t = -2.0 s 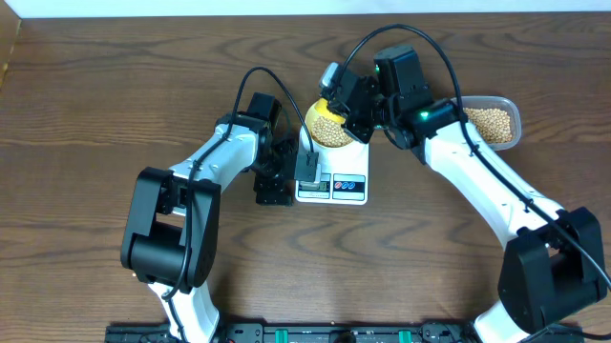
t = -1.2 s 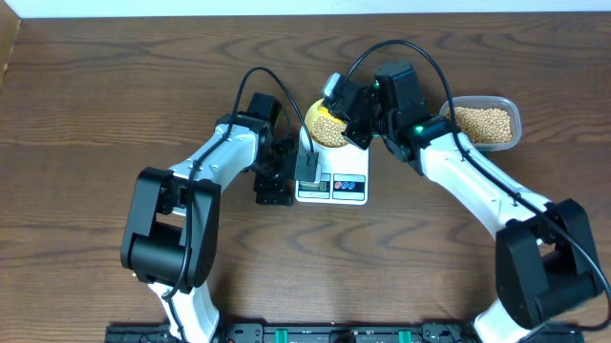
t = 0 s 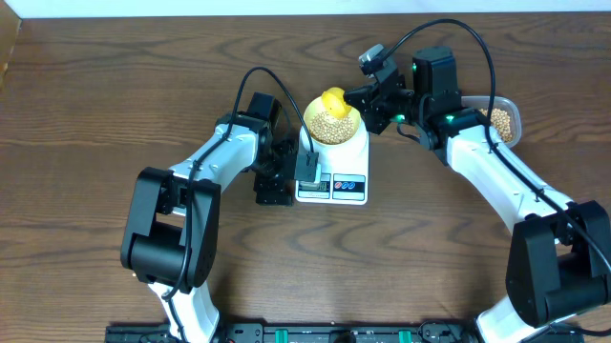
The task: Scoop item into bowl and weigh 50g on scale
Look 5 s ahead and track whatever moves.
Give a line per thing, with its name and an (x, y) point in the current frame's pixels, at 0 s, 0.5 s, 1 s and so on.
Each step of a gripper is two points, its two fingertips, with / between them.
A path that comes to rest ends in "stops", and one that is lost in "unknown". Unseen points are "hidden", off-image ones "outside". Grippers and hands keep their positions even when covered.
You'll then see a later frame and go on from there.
yellow measuring scoop: (345, 102) (343, 111) (336, 117) (333, 120) (332, 118) (337, 108) (342, 99) (346, 100) (350, 97) (356, 89) (368, 81)
robot's right gripper: (345, 97)/(345, 97) (333, 113)/(333, 113) (333, 117)/(333, 117) (333, 124)/(333, 124) (339, 116)/(339, 116) (345, 108)/(345, 108) (351, 99)/(351, 99) (357, 107)/(357, 107) (353, 97)/(353, 97) (366, 90)/(366, 90) (369, 89)/(369, 89)

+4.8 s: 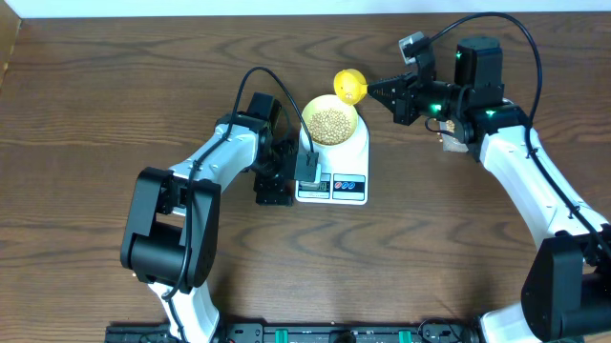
yellow measuring scoop: (362, 88) (374, 73) (458, 80) (488, 116) (489, 123) (486, 126) stops
robot's right gripper: (369, 89)/(369, 89) (375, 82)/(375, 82) (472, 83)/(472, 83) (500, 116)/(500, 116) (491, 122)/(491, 122) (490, 124)/(490, 124) (479, 123)/(487, 126) (491, 108)/(506, 111) (484, 105)/(524, 114) (475, 110)/(513, 124) (436, 127)/(466, 144)

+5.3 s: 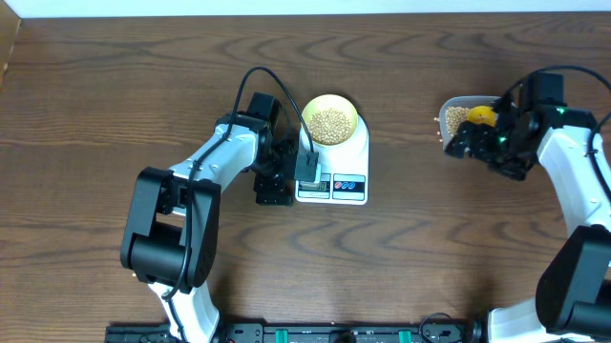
robot's left gripper: (296, 165)/(289, 204) (296, 165)/(289, 204) (296, 165)/(289, 204) (296, 165)/(289, 204) (296, 165)/(289, 204) (296, 165)/(289, 204) (296, 165)/(289, 204) (296, 165)/(289, 204) (296, 163)/(289, 202) (282, 133)/(277, 184) (284, 130)/(297, 182)
robot's right gripper: (447, 149)/(488, 166) (491, 119)/(533, 138) (476, 100)/(514, 114) (471, 102)/(507, 116) stops

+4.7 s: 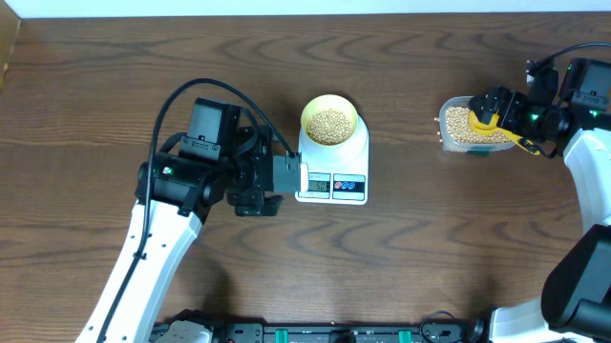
robot's left gripper: (280, 144)/(282, 196) (281, 125)/(303, 170) (261, 140)/(299, 164) (259, 132)/(299, 156) (222, 156)/(267, 168) (209, 184)/(255, 193) (184, 192)/(234, 194) (186, 194)/(235, 195) (190, 198)/(237, 199) (193, 202)/(239, 202) (193, 202)/(239, 203)

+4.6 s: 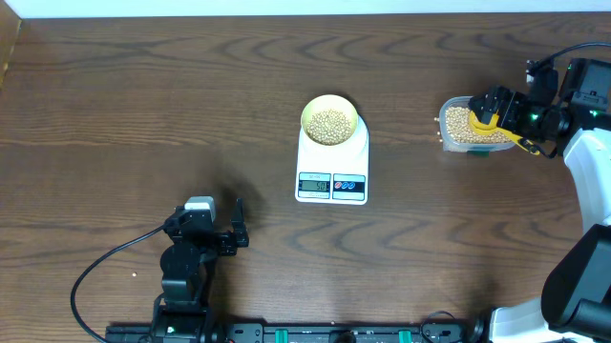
robot's left gripper: (193, 202)/(239, 203) (193, 202)/(239, 203) (193, 202)/(239, 203) (193, 202)/(239, 203) (193, 202)/(239, 202) (193, 202)/(238, 202) (193, 202)/(238, 202) (193, 202)/(238, 202) (193, 202)/(238, 202) (193, 202)/(238, 202) (180, 193)/(230, 193)
robot's right gripper: (471, 102)/(507, 116) (470, 103)/(508, 116) (465, 91)/(523, 83) (484, 187)/(560, 163) (467, 203)/(538, 184) (460, 185)/(524, 173) (448, 195)/(500, 187) stops

